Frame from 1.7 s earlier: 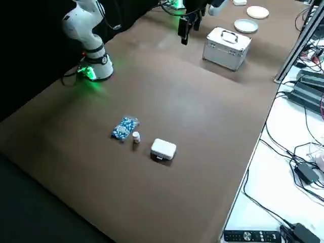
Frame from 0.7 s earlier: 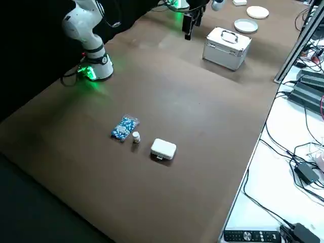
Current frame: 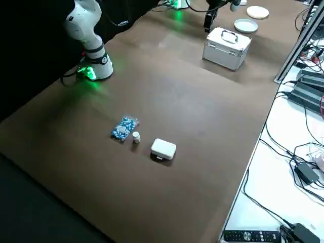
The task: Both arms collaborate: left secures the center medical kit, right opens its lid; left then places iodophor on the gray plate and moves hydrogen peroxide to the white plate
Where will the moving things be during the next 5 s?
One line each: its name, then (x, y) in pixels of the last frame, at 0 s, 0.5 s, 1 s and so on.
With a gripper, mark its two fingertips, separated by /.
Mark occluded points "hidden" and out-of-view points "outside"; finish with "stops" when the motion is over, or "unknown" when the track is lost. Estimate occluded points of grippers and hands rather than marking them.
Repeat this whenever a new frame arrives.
left gripper: (212, 19)/(215, 18) (217, 22)/(222, 21) (222, 25)/(229, 25) (226, 28)/(234, 28) (226, 30)/(233, 30) (227, 31)/(235, 31) (228, 32)/(236, 33) stops
right gripper: outside outside outside (233, 23)/(242, 26) (233, 30)/(245, 34) (232, 32)/(244, 36) (231, 33)/(243, 37) stops

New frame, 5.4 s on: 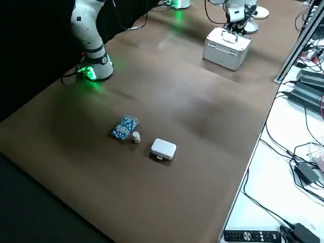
left gripper: (229, 32)/(237, 34) (229, 32)/(237, 34) (229, 32)/(237, 33) (229, 32)/(237, 33) (228, 32)/(236, 33) (229, 32)/(236, 33) (231, 32)/(236, 33) (232, 31)/(236, 33) (233, 31)/(237, 32) (235, 31)/(238, 32) (236, 31)/(239, 32)

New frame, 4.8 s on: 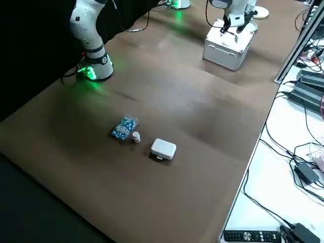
left gripper: (236, 31)/(239, 32) (236, 30)/(240, 31) (237, 33)/(241, 34) (238, 36)/(243, 37) (241, 38)/(246, 39) (243, 40)/(249, 42) (244, 42)/(250, 44) (248, 42)/(255, 44) (232, 38)/(238, 39) (216, 33)/(220, 34) (202, 31)/(205, 30)
right gripper: (230, 34)/(241, 38) (230, 34)/(241, 38) (230, 34)/(241, 38) (230, 34)/(241, 38) (230, 34)/(241, 38) (230, 34)/(241, 38) (230, 34)/(241, 38) (229, 31)/(241, 35) (225, 28)/(238, 33) (220, 26)/(234, 30) (216, 25)/(230, 30)

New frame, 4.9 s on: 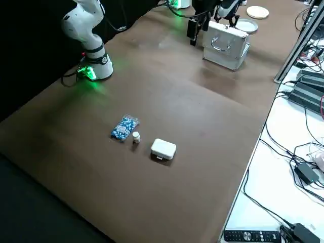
left gripper: (204, 30)/(207, 30) (199, 31)/(202, 31) (196, 31)/(198, 31) (192, 32)/(195, 31) (190, 32)/(193, 32) (191, 31)/(194, 31) (192, 30)/(194, 30) (192, 29)/(194, 29) stops
right gripper: (217, 24)/(231, 28) (216, 29)/(228, 33) (215, 34)/(224, 37) (216, 37)/(224, 40) (216, 39)/(224, 42) (216, 41)/(223, 43) (215, 42)/(222, 44) (216, 42)/(221, 44) (218, 39)/(222, 41) (228, 27)/(233, 29) (240, 12)/(246, 14)

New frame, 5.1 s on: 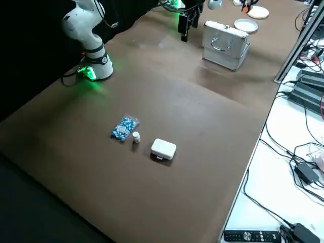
brown iodophor bottle with orange cap: (246, 9) hidden hidden hidden hidden (261, 2) (256, 7) (251, 12) (248, 16) (246, 20) (245, 20)

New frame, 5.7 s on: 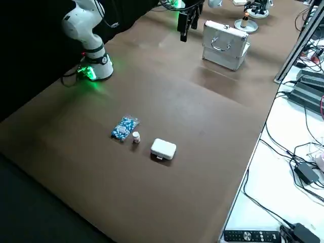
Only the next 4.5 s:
right gripper: (244, 10)/(256, 13) (247, 3)/(258, 7) outside outside outside (241, 12)/(244, 12) (239, 17)/(241, 18) (235, 24)/(238, 25) (232, 30)/(235, 31) (229, 34)/(233, 35)

